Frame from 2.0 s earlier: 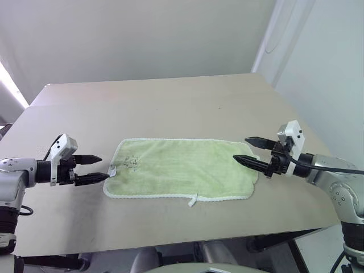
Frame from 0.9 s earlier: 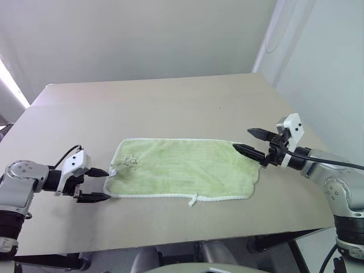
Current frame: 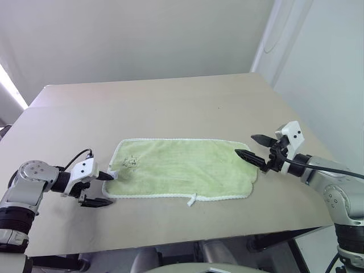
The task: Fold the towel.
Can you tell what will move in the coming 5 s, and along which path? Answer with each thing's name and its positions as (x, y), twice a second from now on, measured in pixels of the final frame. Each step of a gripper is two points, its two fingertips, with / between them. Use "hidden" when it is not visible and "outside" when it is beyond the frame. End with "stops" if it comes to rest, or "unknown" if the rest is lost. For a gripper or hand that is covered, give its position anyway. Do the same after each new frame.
light green towel: (182, 169) (182, 169) (183, 167) (184, 165) (184, 164) (184, 163) (184, 159) (183, 155) (191, 125) (195, 91) (186, 131)
left gripper: (114, 179)/(113, 202) (116, 185)/(114, 199) (109, 180)/(111, 184) (109, 172)/(110, 175) (111, 168)/(113, 171) (114, 164)/(115, 167) (116, 158)/(117, 161) (119, 151)/(119, 153) (121, 111)/(121, 113) (116, 77)/(117, 79) (108, 144)/(109, 147)
right gripper: (251, 136)/(234, 150) (254, 137)/(237, 151) (254, 139)/(237, 154) (248, 152)/(234, 169) (245, 165)/(233, 183) (242, 177)/(232, 198) (244, 163)/(238, 175) (248, 143)/(244, 149) (265, 98)/(263, 102) (276, 66)/(275, 69) (265, 125)/(262, 129)

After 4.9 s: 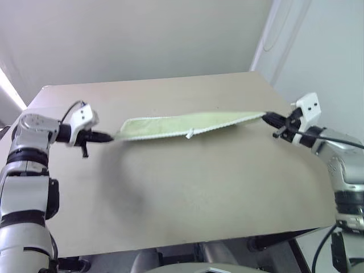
light green towel: (188, 125) (178, 159) (175, 175) (182, 170) (183, 166) (180, 166) (180, 166) (180, 166) (175, 165) (175, 165) (206, 163)
left gripper: (113, 137)/(113, 139) (90, 173)/(92, 177) (93, 180)/(94, 183) (109, 155)/(112, 158) (108, 153)/(111, 156) (110, 145)/(116, 151) (109, 132)/(119, 144) (139, 142)/(140, 163) (153, 154)/(151, 177) (151, 152)/(150, 175) (150, 149)/(150, 170)
right gripper: (264, 114)/(262, 117) (267, 172)/(265, 176) (262, 181)/(260, 186) (256, 154)/(254, 157) (256, 149)/(253, 152) (251, 152)/(246, 157) (251, 143)/(248, 143) (251, 175)/(245, 170) (243, 183)/(234, 171) (246, 179)/(236, 165) (276, 164)/(271, 158)

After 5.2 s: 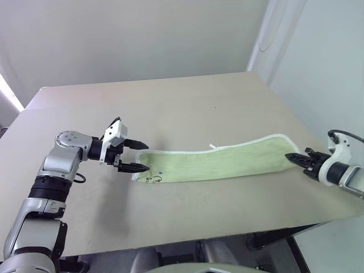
light green towel: (218, 162) (202, 165) (194, 166) (192, 166) (192, 166) (192, 166) (193, 167) (190, 167) (171, 166) (155, 166) (171, 165)
left gripper: (149, 147)/(150, 168) (149, 146)/(151, 167) (146, 145)/(148, 166) (143, 145)/(147, 164) (134, 150)/(140, 160) (140, 168)/(142, 169) (146, 169)/(149, 169) (147, 173)/(149, 173) (126, 167)/(128, 167) (116, 164)/(118, 164) (147, 158)/(149, 157)
right gripper: (288, 158)/(285, 155) (249, 156)/(246, 154) (207, 167)/(206, 165) (199, 166)/(196, 163) (196, 157)/(191, 153) (201, 155)/(197, 151) (205, 153)/(201, 150) (207, 154)/(203, 150) (207, 153)/(201, 152) (210, 162)/(197, 174) (212, 167)/(200, 185)

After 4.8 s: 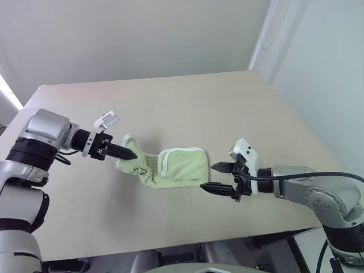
light green towel: (167, 165) (176, 165) (183, 165) (186, 165) (186, 165) (187, 165) (187, 165) (187, 165) (184, 165) stops
left gripper: (135, 158)/(138, 157) (165, 159)/(167, 157) (187, 157)/(190, 156) (200, 161)/(203, 160) (191, 137)/(196, 144) (174, 125)/(179, 140) (175, 147)/(178, 167) (177, 159)/(179, 180) (161, 153)/(160, 174) (154, 149)/(155, 171) (159, 144)/(162, 166)
right gripper: (210, 167)/(200, 185) (213, 169)/(201, 185) (216, 171)/(203, 186) (219, 172)/(204, 187) (219, 155)/(204, 169) (215, 138)/(198, 151) (204, 150)/(188, 165) (199, 158)/(183, 173) (201, 152)/(190, 172) (193, 158)/(189, 183) (189, 159)/(187, 184)

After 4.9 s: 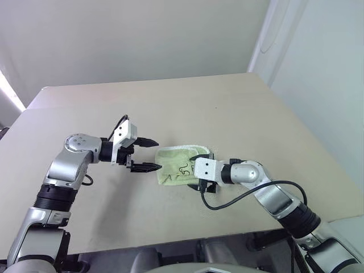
light green towel: (183, 165) (183, 165) (183, 163) (184, 160) (216, 133) (234, 137) (233, 150) stops
right gripper: (189, 159)/(187, 184) (185, 158)/(186, 183) (185, 158)/(187, 177) (188, 158)/(189, 166) (221, 132)/(221, 135) (235, 134)/(234, 138) (236, 137)/(227, 150) (234, 134)/(217, 146) (226, 139)/(211, 147) (232, 132)/(215, 138) (234, 138)/(219, 147)

